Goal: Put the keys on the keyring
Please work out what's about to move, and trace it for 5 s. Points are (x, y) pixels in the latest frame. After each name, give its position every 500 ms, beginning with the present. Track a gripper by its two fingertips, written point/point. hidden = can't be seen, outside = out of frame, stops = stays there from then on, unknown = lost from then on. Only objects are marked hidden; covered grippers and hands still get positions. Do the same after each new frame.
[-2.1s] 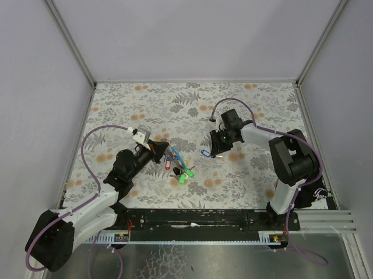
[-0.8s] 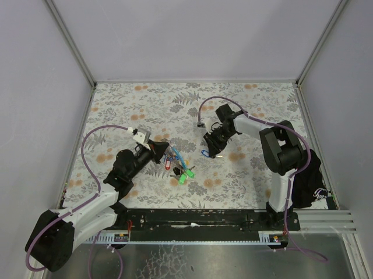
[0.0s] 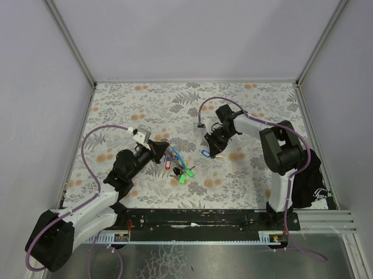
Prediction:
large keyring with blue handle and tagged keys: (178, 163) (181, 166) (183, 168) (186, 171) (187, 174) stops
key with blue tag: (211, 155) (210, 150) (208, 147) (201, 147) (194, 153) (192, 158) (190, 159) stops
robot's left gripper: (169, 143)/(169, 143) (172, 145)/(172, 145) (177, 149)/(177, 149) (182, 152)/(182, 152) (184, 155)/(184, 155) (185, 154)/(185, 154) (185, 155)/(185, 155) stops
robot's right gripper: (212, 156)/(212, 156) (212, 153)/(212, 153) (211, 143)/(211, 143) (202, 142)/(202, 142) (195, 149)/(195, 149) (192, 155)/(192, 155) (191, 156)/(191, 156) (190, 157)/(190, 157) stops

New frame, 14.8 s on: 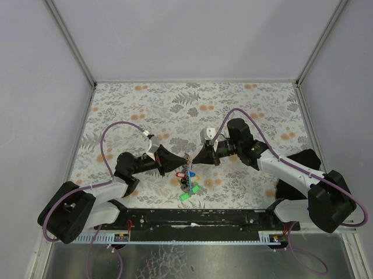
large keyring with blue handle and tagged keys: (188, 177) (188, 177) (188, 177) (188, 178) (189, 178) (189, 178) (189, 177) (189, 177) (189, 177) (198, 176) (202, 177)
key with blue tag: (192, 165) (192, 165) (192, 165) (192, 166) (192, 165) (192, 164) (192, 163) (191, 162) (191, 161) (191, 160) (195, 157)
robot's left gripper: (188, 160)/(188, 160) (188, 160)/(188, 160) (188, 160)/(188, 160) (188, 161)/(188, 161) (189, 161)/(189, 161) (189, 159)/(189, 159) (189, 156)/(189, 156) (189, 153)/(189, 153) (188, 151)/(189, 152) (180, 145)/(183, 148) (187, 150)/(190, 155)
robot's right gripper: (192, 162)/(192, 162) (192, 162)/(192, 162) (192, 162)/(192, 162) (192, 163)/(192, 163) (192, 162)/(192, 162) (192, 161)/(192, 161) (193, 159)/(193, 159) (192, 160)/(192, 160) (192, 159)/(192, 159) (194, 157)/(194, 157) (200, 155)/(200, 155)

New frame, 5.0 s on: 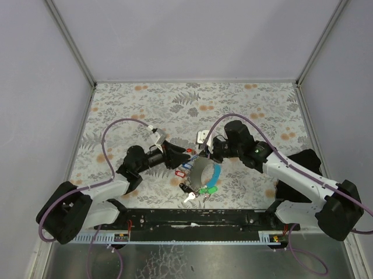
large keyring with blue handle and tagged keys: (202, 177) (202, 177) (202, 177) (202, 177) (201, 178) (198, 180) (194, 182) (191, 184) stops
key with blue tag: (195, 157) (220, 154) (230, 153) (231, 153) (231, 154) (225, 157) (216, 161) (209, 165) (207, 168) (207, 170) (206, 171)
robot's left gripper: (187, 150)/(190, 155) (206, 158)/(211, 163) (215, 160)/(218, 163) (215, 160)/(218, 164) (216, 160)/(216, 160) (206, 163)/(206, 163) (200, 162)/(200, 162) (202, 165)/(202, 165) (203, 168)/(203, 168) stops
robot's right gripper: (199, 155)/(199, 155) (225, 153)/(225, 153) (236, 149)/(236, 149) (237, 149)/(237, 149) (236, 149)/(236, 149) (229, 152)/(229, 152) (216, 160)/(216, 160) (211, 158)/(211, 158) (209, 164)/(209, 164) (208, 166)/(208, 166) (208, 168)/(208, 168)

